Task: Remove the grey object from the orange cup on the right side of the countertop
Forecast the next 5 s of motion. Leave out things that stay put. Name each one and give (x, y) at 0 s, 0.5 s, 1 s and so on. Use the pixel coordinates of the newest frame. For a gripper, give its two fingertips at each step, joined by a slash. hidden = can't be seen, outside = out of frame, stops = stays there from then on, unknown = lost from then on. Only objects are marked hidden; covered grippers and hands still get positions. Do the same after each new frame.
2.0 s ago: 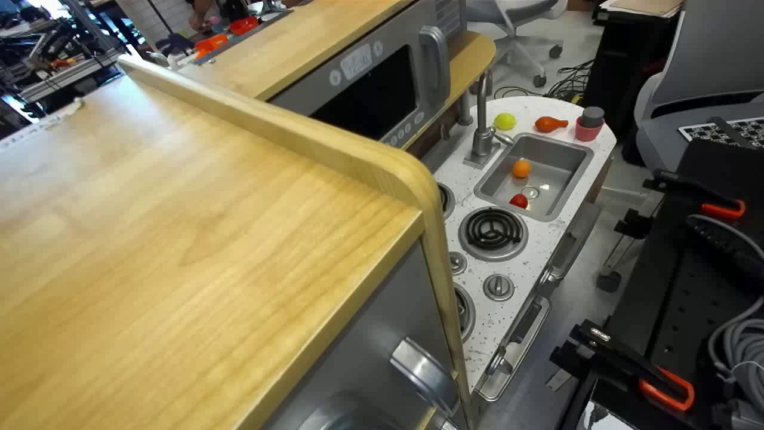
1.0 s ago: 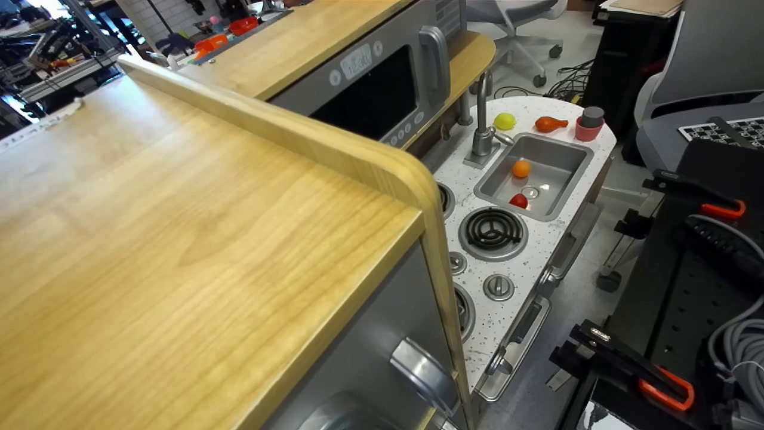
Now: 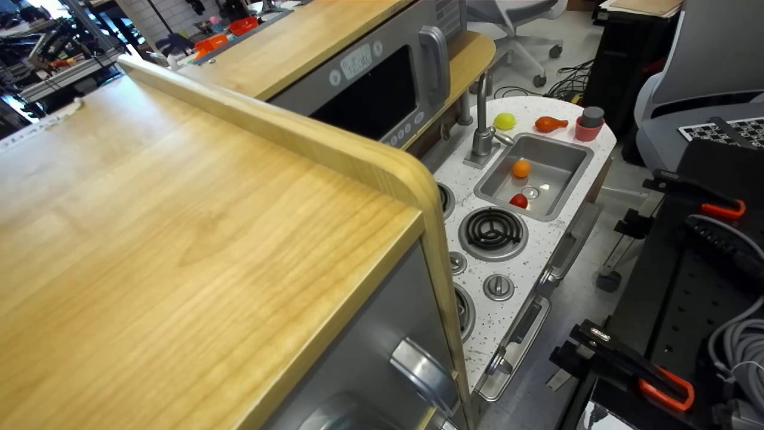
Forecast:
gripper: outside outside outside outside outside/(732, 60) outside/(703, 82) (727, 103)/(658, 103) (665, 125)/(618, 112) (643, 112)/(602, 98) (630, 108)/(594, 92) (622, 103)/(593, 84)

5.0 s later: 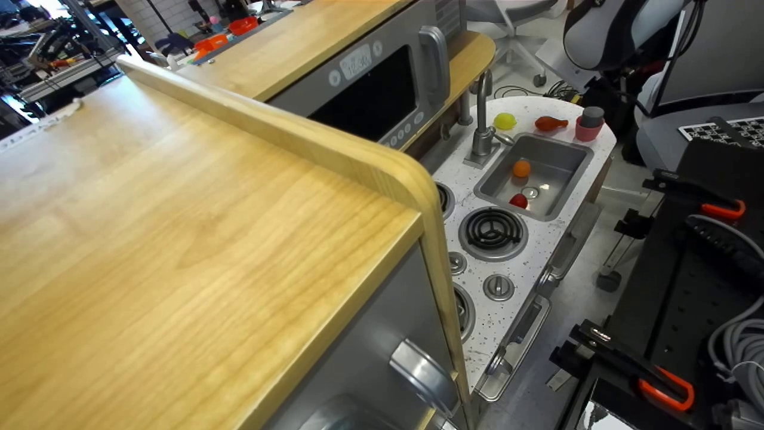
grey cup: (591, 122) (591, 122) (591, 122) (591, 122) (587, 121) (583, 114) (579, 106) (580, 101) (600, 108) (621, 116) (631, 122)
orange cup: (587, 129) (587, 129) (587, 129) (587, 129) (585, 129) (581, 128) (576, 127) stops
gripper: (622, 103)/(593, 84) (623, 116)/(595, 98) (618, 122)/(591, 104) (610, 125)/(587, 109) (597, 123)/(585, 114) (590, 118)/(577, 109) (578, 88)/(565, 79) (592, 100)/(579, 92) (609, 108)/(594, 100) (637, 113)/(621, 106) (647, 118)/(631, 110)

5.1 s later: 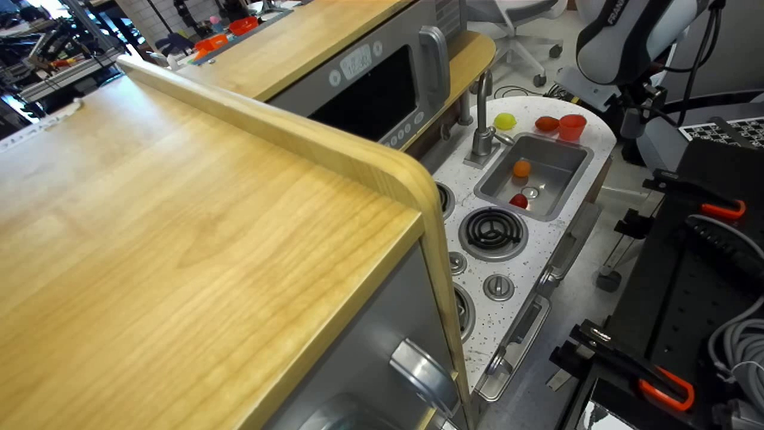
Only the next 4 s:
grey cup: (632, 123) (619, 123) (605, 119) stops
gripper: (647, 119)/(631, 111) (632, 122)/(617, 114) (616, 119)/(602, 111) (620, 126)/(594, 111) (611, 123)/(578, 108) (610, 108)/(565, 101) (675, 95)/(608, 105) (715, 46)/(633, 82) (704, 40)/(624, 87)

